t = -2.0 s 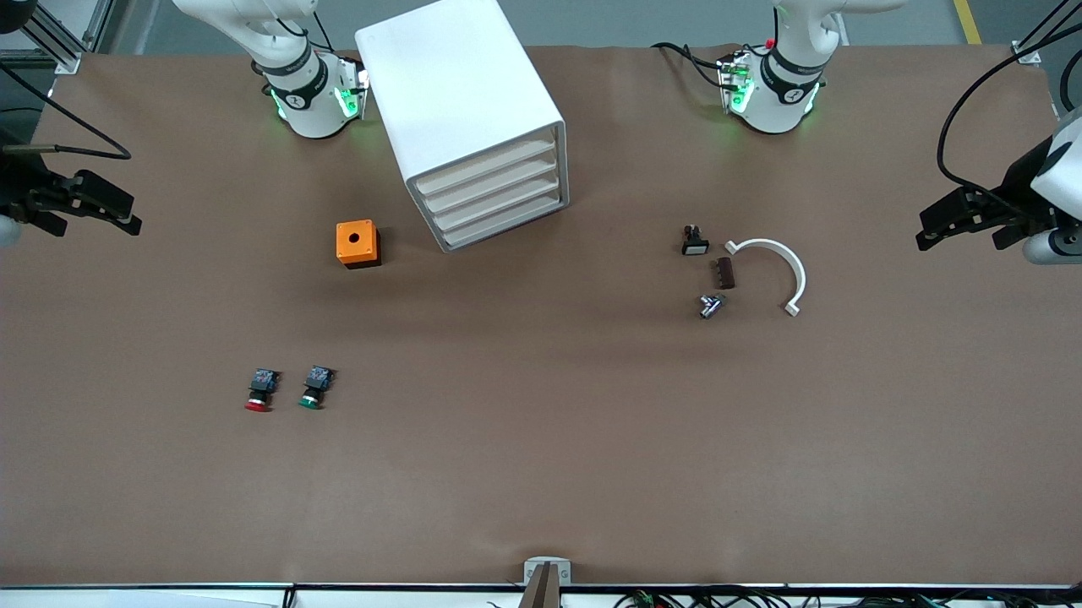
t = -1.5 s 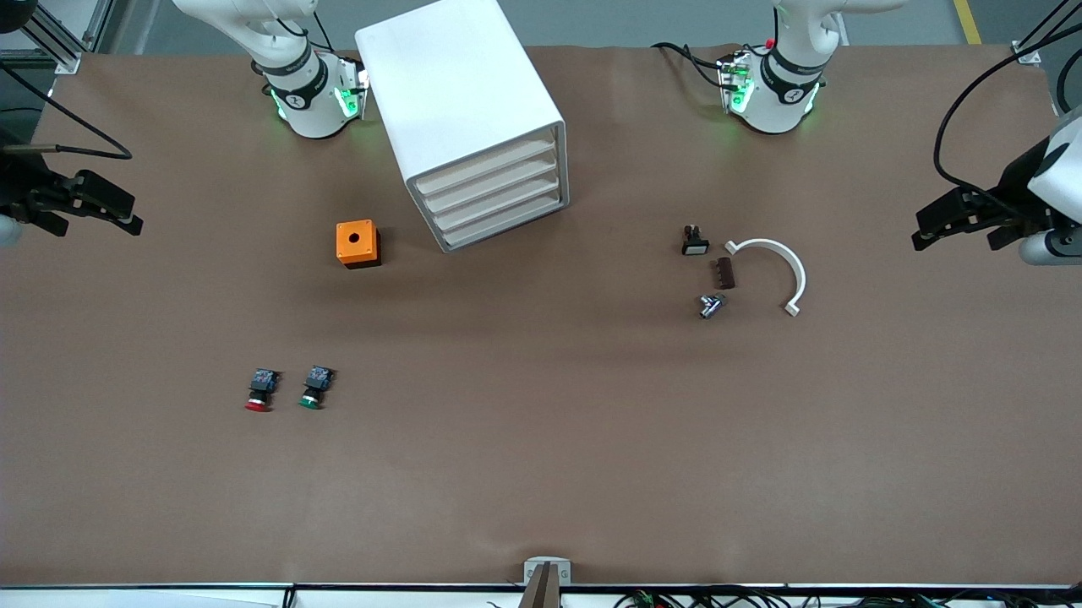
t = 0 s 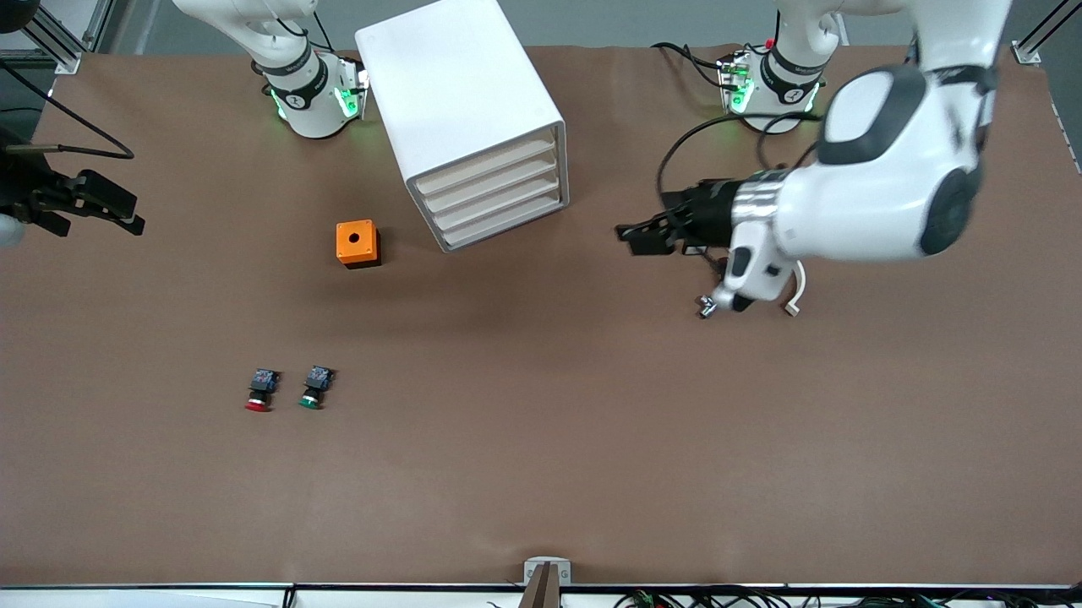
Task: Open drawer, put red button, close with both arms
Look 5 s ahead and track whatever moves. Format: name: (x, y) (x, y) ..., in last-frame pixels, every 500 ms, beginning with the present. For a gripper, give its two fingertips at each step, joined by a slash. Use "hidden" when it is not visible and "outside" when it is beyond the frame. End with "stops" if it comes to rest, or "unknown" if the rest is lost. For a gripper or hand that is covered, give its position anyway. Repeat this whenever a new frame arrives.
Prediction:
white drawer: (478, 154) (478, 154) (478, 154) (478, 154) (478, 154) (478, 154) (478, 154) (478, 154) (478, 154) (487, 173) (497, 194)
robot's left gripper: (614, 234)/(656, 203) (549, 258)/(581, 212) (541, 265)/(556, 215) (531, 224)/(541, 180) (533, 212)/(536, 179) (536, 199)/(535, 179) (533, 189)/(533, 176) (526, 174)/(525, 163) (525, 168)/(525, 164) (533, 182)/(532, 178) (548, 209)/(548, 204)
robot's right gripper: (71, 230)/(139, 229) (74, 230)/(143, 228) (74, 230)/(143, 228) (74, 230)/(143, 228) (74, 230)/(143, 228) (73, 230)/(142, 229) (71, 230)/(139, 230) (114, 307)/(173, 309) (162, 363)/(214, 368) (205, 370)/(251, 376) (226, 376)/(268, 382)

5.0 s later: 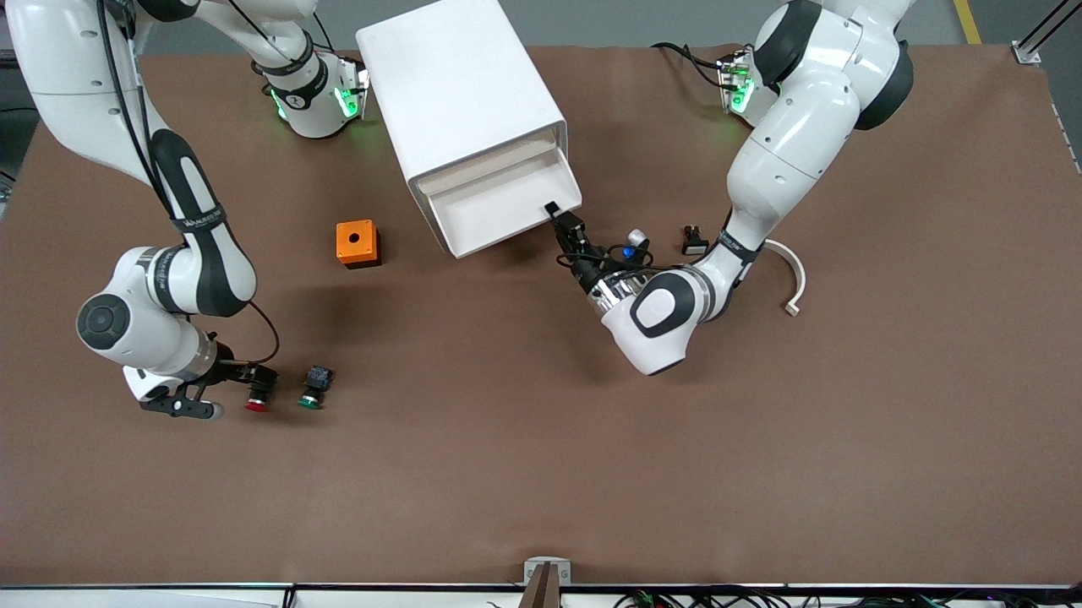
red push button: (260, 390) (260, 390) (260, 390) (257, 385) (283, 338) (356, 283) (413, 250) (444, 236) (474, 222) (508, 214) (517, 206)
robot's left gripper: (548, 208)/(548, 204) (566, 231)/(566, 227) (568, 252)/(572, 232) (576, 293)/(596, 253) (591, 320)/(621, 279) (625, 345)/(664, 313) (633, 364)/(674, 336) (619, 368)/(660, 340) (624, 370)/(666, 343) (619, 361)/(664, 337) (613, 353)/(661, 332)
robot's right gripper: (225, 376)/(268, 382) (244, 375)/(283, 384) (255, 376)/(283, 382) (258, 370)/(276, 376) (288, 315)/(305, 326) (373, 260)/(389, 276) (431, 227)/(445, 244) (460, 210)/(474, 227) (489, 208)/(501, 225) (518, 201)/(529, 217) (524, 193)/(534, 210)

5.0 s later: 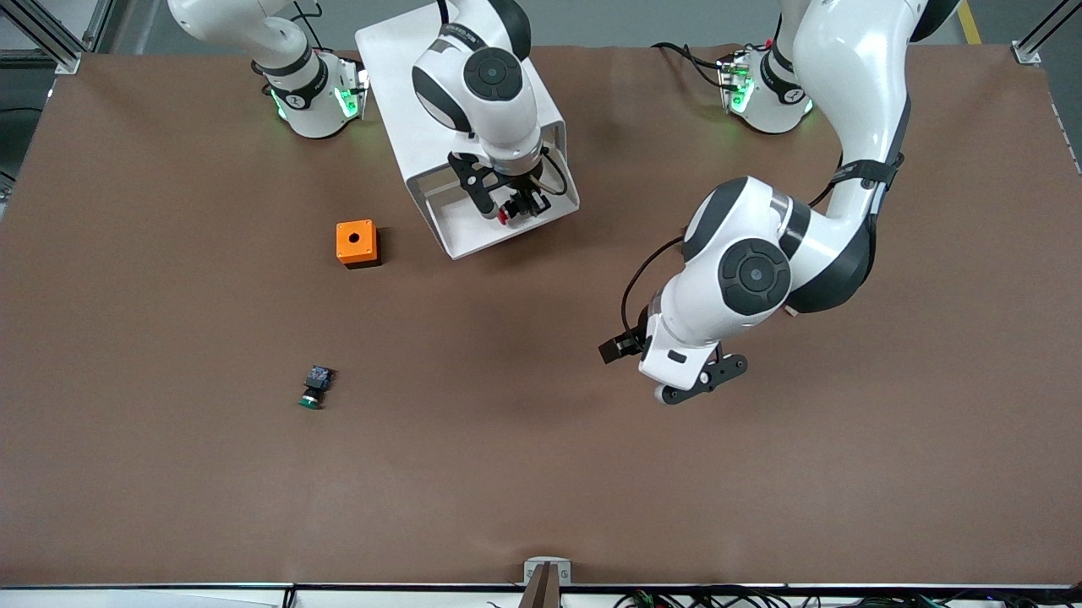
white drawer: (497, 196) (497, 196) (497, 196) (497, 196) (497, 196) (497, 196) (497, 196) (496, 194) (494, 188) (486, 171) (479, 155)
robot's left gripper: (613, 353)/(661, 332) (616, 352)/(664, 332) (607, 348)/(654, 323) (605, 346)/(651, 321) (590, 336)/(638, 313) (537, 292)/(585, 273) (514, 280)/(560, 264) (501, 272)/(546, 260) (486, 248)/(530, 235) (473, 228)/(515, 211) (465, 213)/(505, 195)
robot's right gripper: (524, 194)/(534, 210) (527, 188)/(537, 204) (529, 185)/(549, 214) (518, 184)/(544, 221) (424, 223)/(463, 260) (288, 259)/(339, 284) (167, 274)/(226, 282) (115, 283)/(180, 283) (100, 291)/(168, 282) (113, 283)/(180, 271) (110, 281)/(173, 272)

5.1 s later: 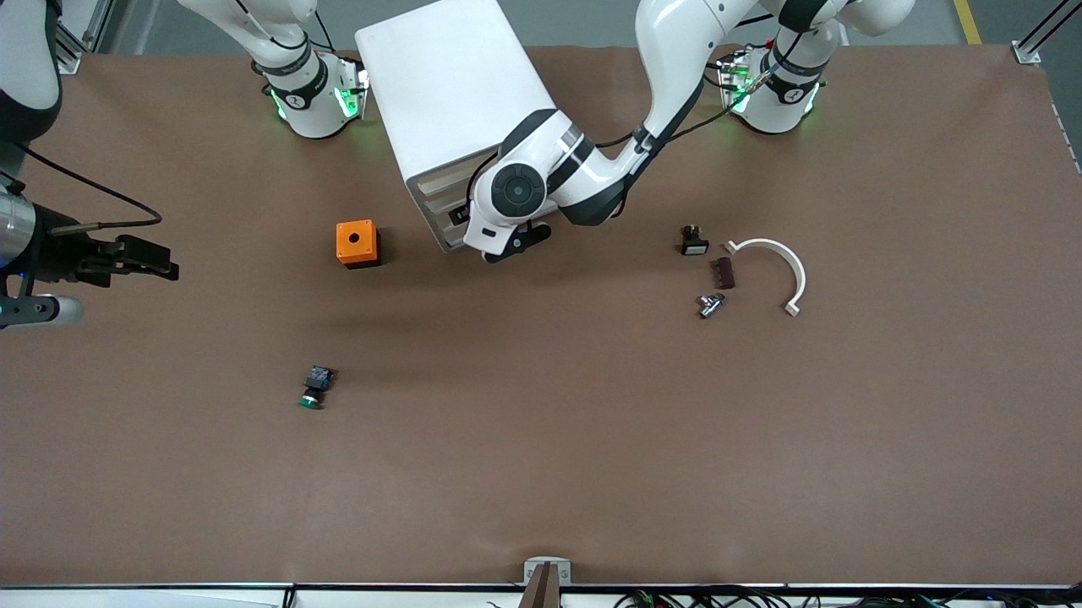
robot's left gripper: (464, 212)/(504, 194) (463, 216)/(504, 197) (482, 252)/(525, 230) (577, 303)/(623, 278) (740, 293)/(795, 281) (843, 249)/(901, 244) (891, 238)/(956, 233) (932, 236)/(1002, 233) (928, 245)/(999, 243) (930, 254)/(1000, 253) (922, 252)/(993, 251)
robot's right gripper: (112, 280)/(175, 273) (143, 271)/(206, 269) (166, 270)/(231, 265) (177, 268)/(241, 263) (177, 267)/(242, 261) (149, 245)/(218, 239) (123, 237)/(192, 235) (120, 235)/(188, 234) (121, 235)/(189, 234) (118, 235)/(186, 235) (107, 235)/(175, 236)

